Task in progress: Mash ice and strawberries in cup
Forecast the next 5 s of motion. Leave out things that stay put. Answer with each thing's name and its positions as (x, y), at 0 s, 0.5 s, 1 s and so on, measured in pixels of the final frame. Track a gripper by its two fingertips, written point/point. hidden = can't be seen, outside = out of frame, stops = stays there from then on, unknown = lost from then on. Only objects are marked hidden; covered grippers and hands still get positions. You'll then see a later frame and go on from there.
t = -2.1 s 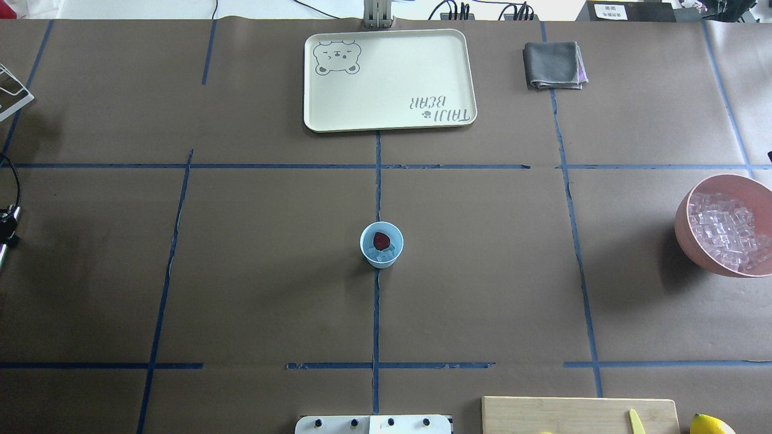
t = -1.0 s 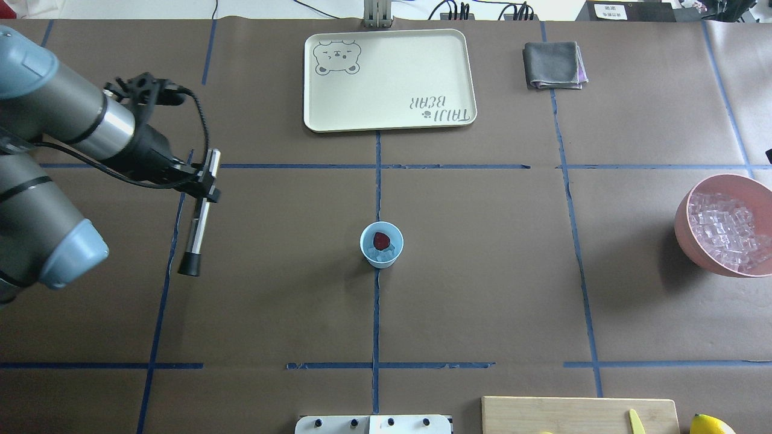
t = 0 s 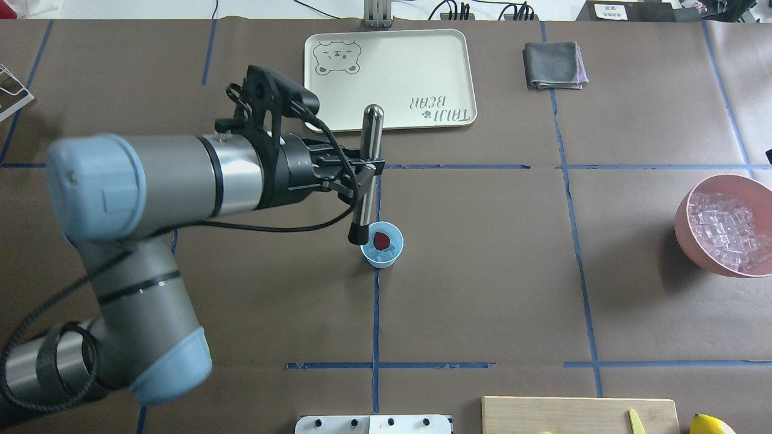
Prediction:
steel muddler with black tip: (367, 176) (389, 195) (387, 206) (386, 217) (386, 221) (386, 225) (387, 218) (379, 201) (307, 169) (218, 155) (125, 172)
robot's left gripper: (382, 158)/(396, 169) (389, 173)/(405, 184) (384, 185)/(398, 195) (385, 199)/(399, 210) (385, 209)/(399, 220) (387, 211)/(400, 221) (392, 195)/(406, 207) (373, 172)/(388, 183) (305, 150)/(320, 160) (216, 140)/(229, 148) (119, 146)/(133, 151)

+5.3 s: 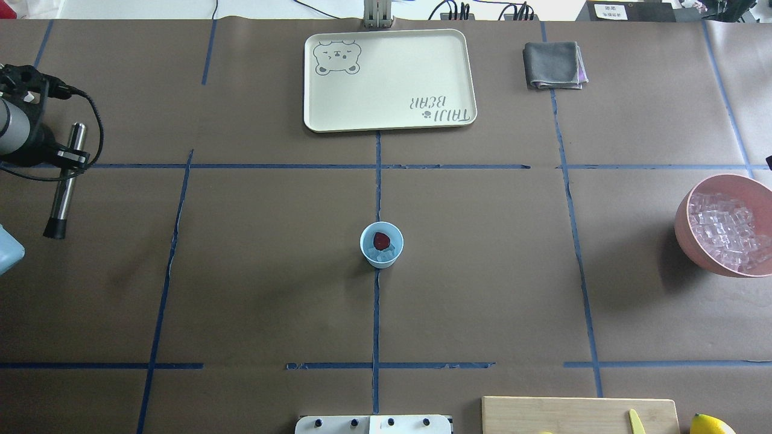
steel muddler with black tip: (66, 182) hidden hidden hidden (1, 234) (2, 235) (4, 235) stops
robot's left gripper: (65, 169)/(80, 172) (14, 201)/(31, 202) outside/(9, 213) outside/(11, 216) (5, 219)/(20, 220) (9, 221)/(24, 222) (0, 221)/(28, 223) outside/(33, 221) outside outside outside
robot's right gripper: (769, 166)/outside (769, 167)/outside (769, 167)/outside (769, 166)/outside (769, 166)/outside (768, 166)/outside (768, 165)/outside outside outside outside outside

